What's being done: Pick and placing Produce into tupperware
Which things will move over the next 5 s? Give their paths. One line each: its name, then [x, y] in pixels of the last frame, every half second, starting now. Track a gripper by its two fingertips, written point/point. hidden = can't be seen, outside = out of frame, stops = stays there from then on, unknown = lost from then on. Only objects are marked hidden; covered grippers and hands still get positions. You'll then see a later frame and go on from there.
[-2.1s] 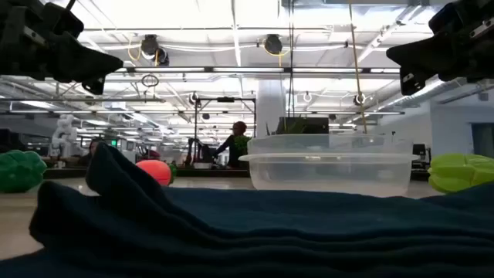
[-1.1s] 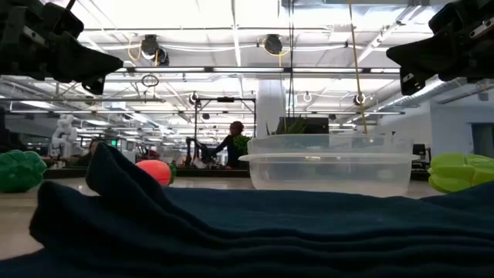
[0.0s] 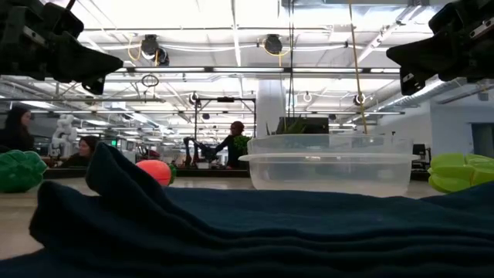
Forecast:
robot's left gripper: [122, 65]/[120, 63] [122, 65]/[120, 64] [122, 65]/[120, 64] [122, 65]/[120, 64] [122, 65]/[120, 64] [122, 65]/[120, 63] [122, 64]/[120, 62] [123, 49]/[122, 47] [126, 52]/[125, 50] [122, 57]/[120, 55] [120, 62]/[118, 61]
robot's right gripper: [390, 55]/[390, 55] [390, 55]/[390, 55] [390, 55]/[390, 55] [390, 55]/[390, 55] [390, 49]/[390, 49] [391, 36]/[391, 36] [390, 51]/[390, 51] [390, 44]/[390, 44] [390, 50]/[390, 50] stops

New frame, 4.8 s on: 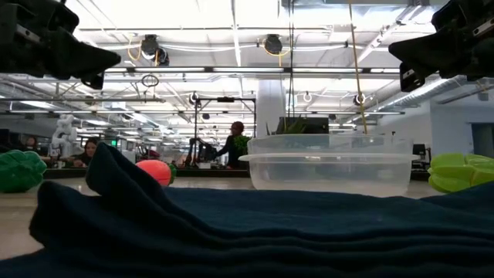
robot's left gripper: [120, 60]/[118, 59] [131, 78]/[130, 77] [147, 67]/[146, 66] [172, 46]/[171, 44] [181, 67]/[178, 67] [207, 14]/[205, 13] [227, 72]/[225, 73] [216, 74]/[204, 77] [216, 73]/[163, 92] [194, 132]/[132, 150] [184, 147]/[125, 162]

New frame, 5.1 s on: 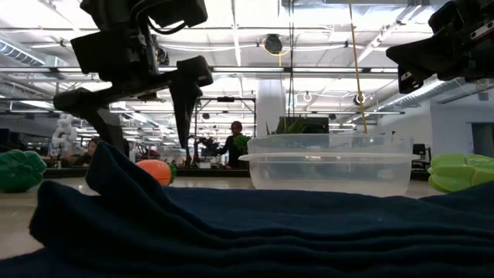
orange toy carrot: [153, 173] [153, 173] [153, 173] [153, 173] [153, 173] [153, 173] [151, 173] [151, 169] [161, 154] [159, 127] [200, 102]
robot's left gripper: [187, 148]/[128, 165] [188, 162]/[127, 177] [187, 181]/[128, 193] [186, 187]/[126, 198] [176, 197]/[115, 205] [176, 197]/[114, 205] [160, 201]/[117, 205] [156, 195]/[129, 198] [185, 171]/[160, 177] [172, 142]/[143, 142] [217, 105]/[192, 101]

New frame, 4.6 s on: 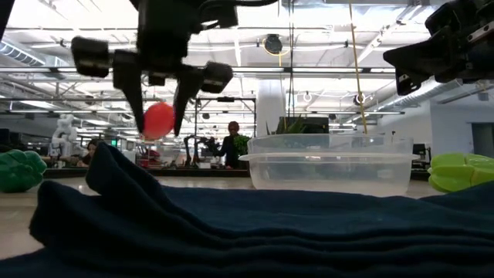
orange toy carrot: [158, 121] [210, 97] [262, 73] [303, 53] [313, 110] [317, 137] [321, 151] [319, 157] [313, 166] [310, 171] [307, 172]
robot's left gripper: [176, 134]/[147, 133] [232, 99]/[210, 93] [281, 79]/[280, 67] [315, 66]/[318, 52] [324, 114]/[327, 106] [326, 143]/[331, 142] [327, 156]/[331, 159] [323, 163]/[326, 167] [317, 174]/[320, 180] [318, 173]/[321, 180] [316, 96]/[317, 94]

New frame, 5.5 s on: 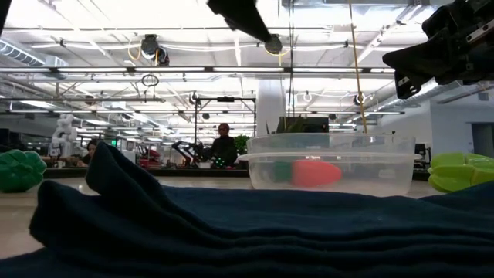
robot's left gripper: [268, 41]/[268, 41] [221, 13]/[221, 13] [182, 47]/[182, 47] [147, 44]/[147, 44] [142, 51]/[142, 51] [142, 53]/[142, 53] [142, 54]/[141, 54] [142, 57]/[142, 56] [142, 60]/[141, 60] stops
robot's right gripper: [386, 61]/[386, 61] [386, 61]/[386, 61] [386, 60]/[386, 60] [386, 54]/[386, 54] [386, 56]/[386, 56] [391, 53]/[391, 53] [395, 57]/[395, 57] [429, 57]/[429, 57] [454, 86]/[454, 86] [460, 108]/[460, 108] [469, 118]/[464, 122]

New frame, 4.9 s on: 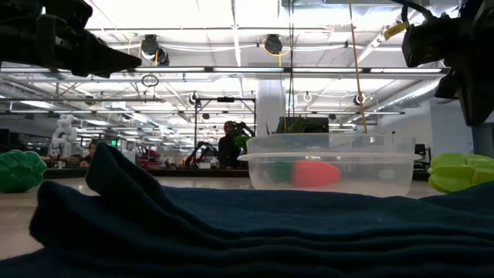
robot's right gripper: [468, 119]/[465, 121] [485, 121]/[459, 133] [480, 142]/[450, 151] [466, 174]/[441, 174] [474, 192]/[448, 189] [467, 177]/[450, 179] [466, 164]/[449, 170] [466, 159]/[450, 166] [482, 169]/[448, 176] outside/[456, 195] [489, 200]/[459, 195]

